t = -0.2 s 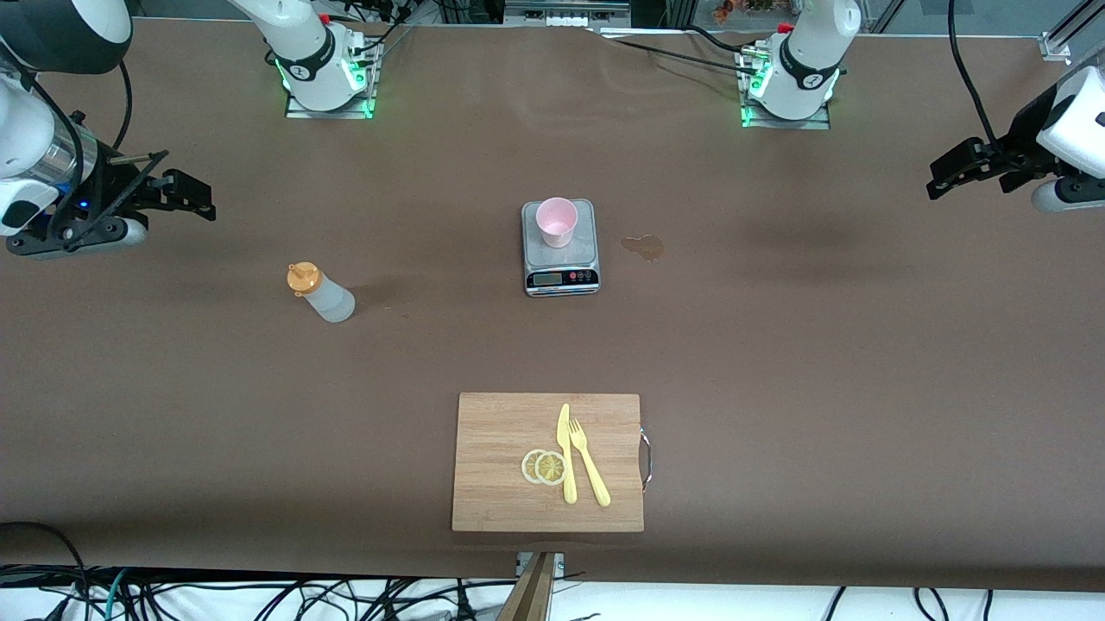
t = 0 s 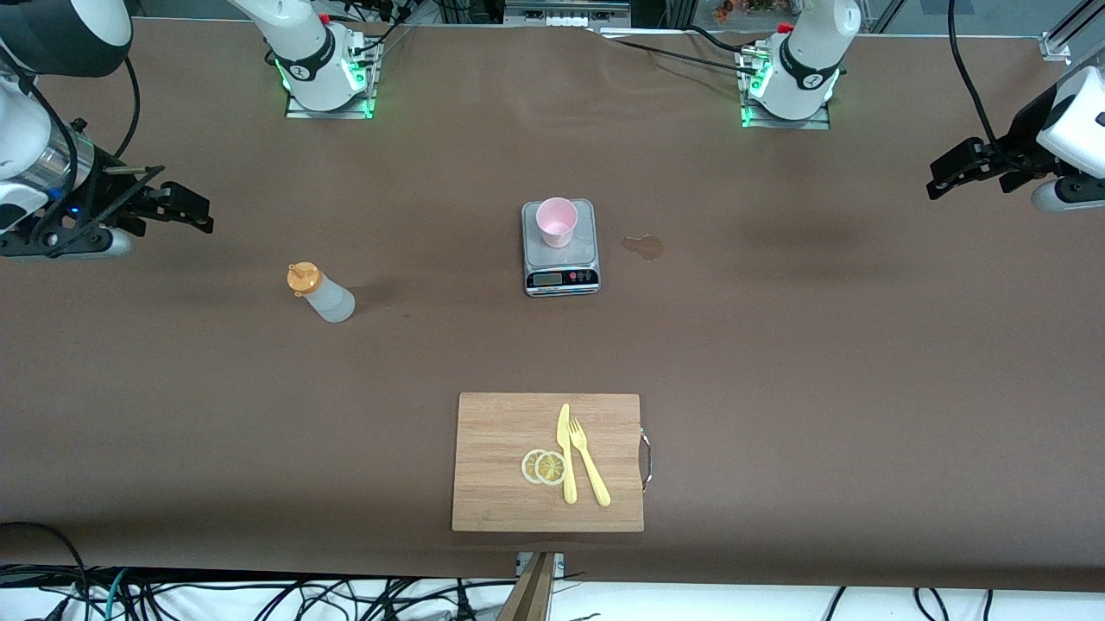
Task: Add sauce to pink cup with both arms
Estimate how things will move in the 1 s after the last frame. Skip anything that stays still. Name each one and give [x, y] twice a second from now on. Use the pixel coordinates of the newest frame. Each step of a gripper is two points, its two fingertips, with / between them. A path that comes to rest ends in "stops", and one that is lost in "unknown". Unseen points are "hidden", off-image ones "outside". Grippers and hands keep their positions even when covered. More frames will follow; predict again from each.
robot's right gripper: [145, 230]/[208, 227] [119, 238]/[182, 242] [110, 230]/[172, 235]

